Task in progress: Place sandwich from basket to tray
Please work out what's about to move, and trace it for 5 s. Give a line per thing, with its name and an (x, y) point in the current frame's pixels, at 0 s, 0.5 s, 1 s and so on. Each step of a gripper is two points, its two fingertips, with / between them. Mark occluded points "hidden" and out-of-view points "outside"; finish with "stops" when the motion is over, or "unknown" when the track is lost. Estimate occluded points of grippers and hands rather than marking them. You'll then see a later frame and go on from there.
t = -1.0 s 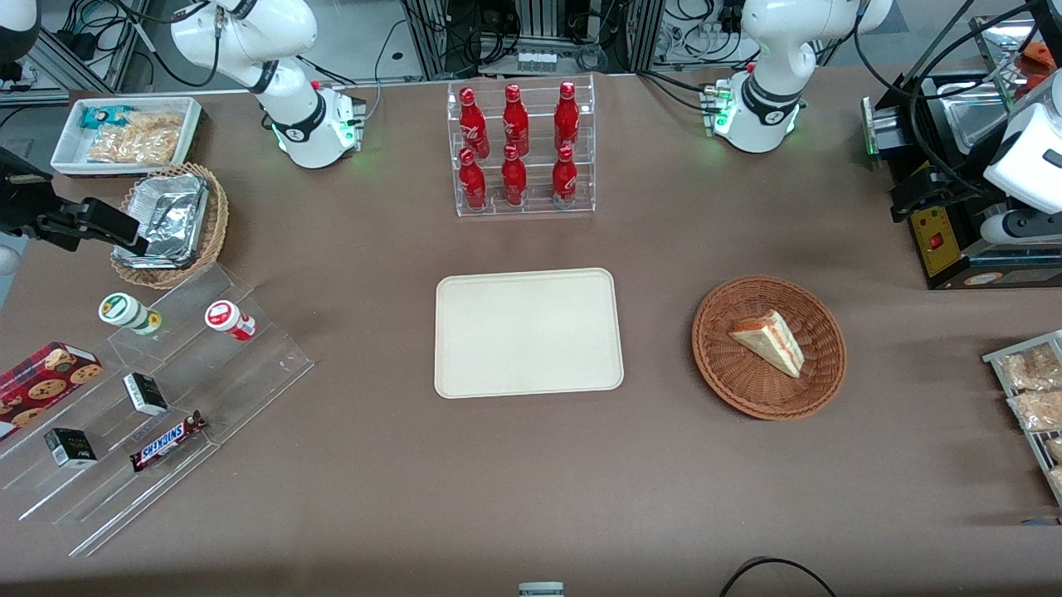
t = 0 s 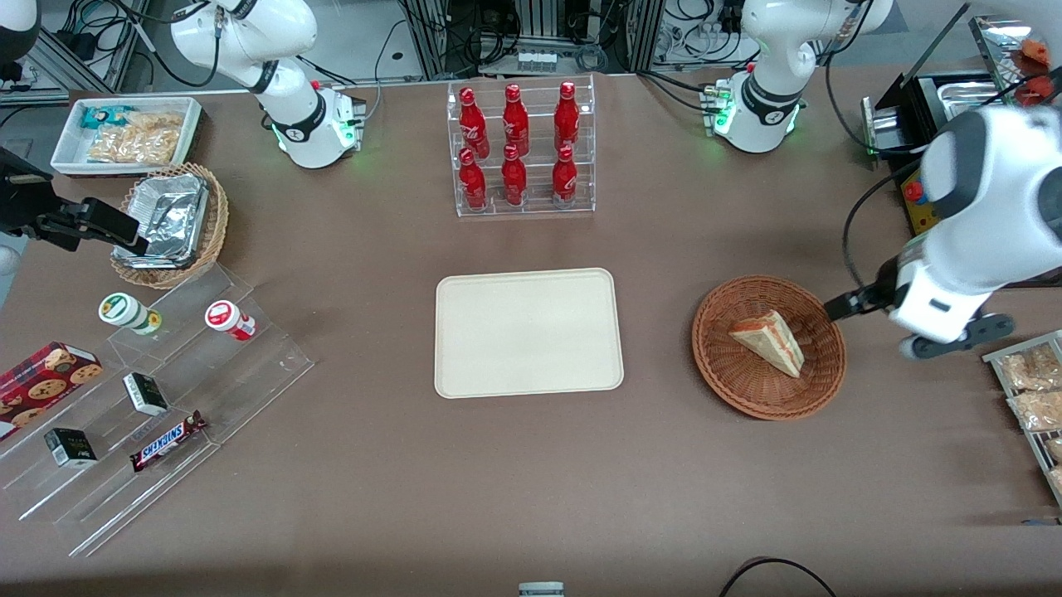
triangular sandwich: (768, 342) (768, 342) (768, 342) (768, 342) (768, 342) (768, 342) (771, 344) (767, 326) (660, 322) (578, 322) (547, 325)
gripper: (829, 319)/(881, 301) (786, 341)/(817, 307) (785, 337)/(807, 298) (780, 334)/(797, 293) (770, 347)/(784, 306) (763, 349)/(776, 313) (770, 342)/(774, 331) (777, 309)/(782, 302) (646, 294)/(653, 289) (569, 296)/(576, 294) (544, 305)/(550, 304)

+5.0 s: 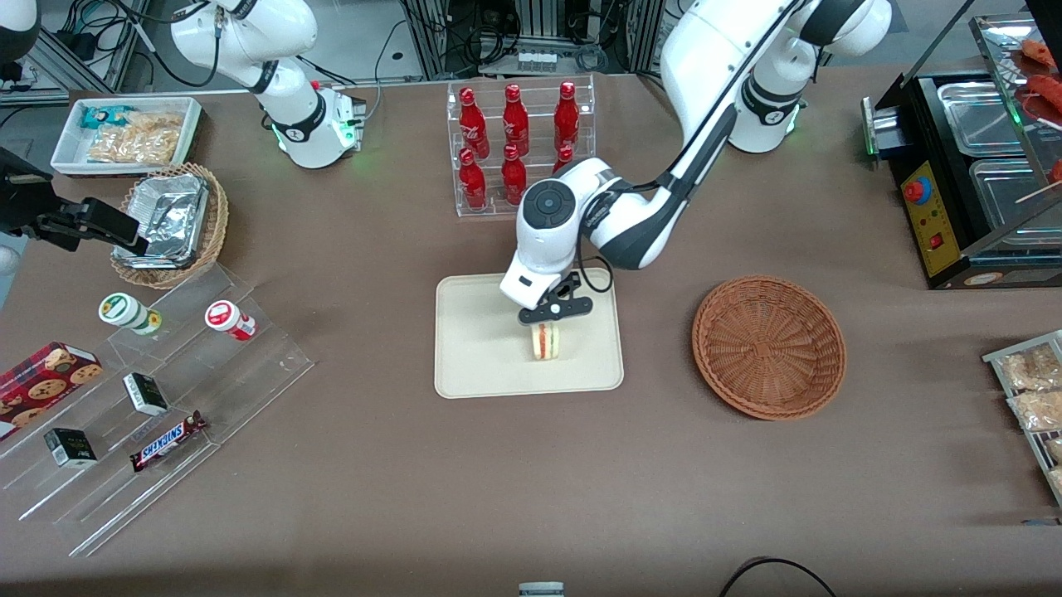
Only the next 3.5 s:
gripper: (541, 305)/(547, 304) (530, 305)/(541, 303) (515, 310)/(556, 303) (591, 309)/(640, 289) (719, 302)/(768, 270) (834, 259)/(892, 231) (885, 219)/(949, 201) (887, 206)/(954, 194)

